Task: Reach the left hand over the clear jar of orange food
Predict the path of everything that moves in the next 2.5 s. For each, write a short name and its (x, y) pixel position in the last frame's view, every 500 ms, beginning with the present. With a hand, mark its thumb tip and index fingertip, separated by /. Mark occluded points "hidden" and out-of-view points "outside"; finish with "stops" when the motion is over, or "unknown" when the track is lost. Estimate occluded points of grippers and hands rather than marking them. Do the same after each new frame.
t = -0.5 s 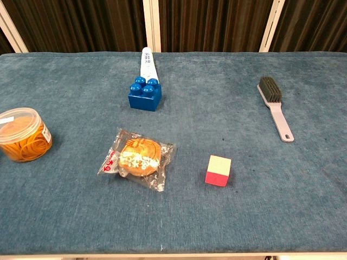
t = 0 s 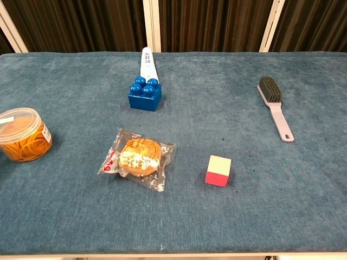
clear jar with orange contents: (24, 135) (24, 135) (33, 122) (115, 99) (144, 114) (131, 116)
left robot hand: outside (13, 160)/(46, 107) (29, 140)/(51, 98) (109, 117)/(133, 75) (139, 131)/(163, 92) (111, 142)/(152, 89)

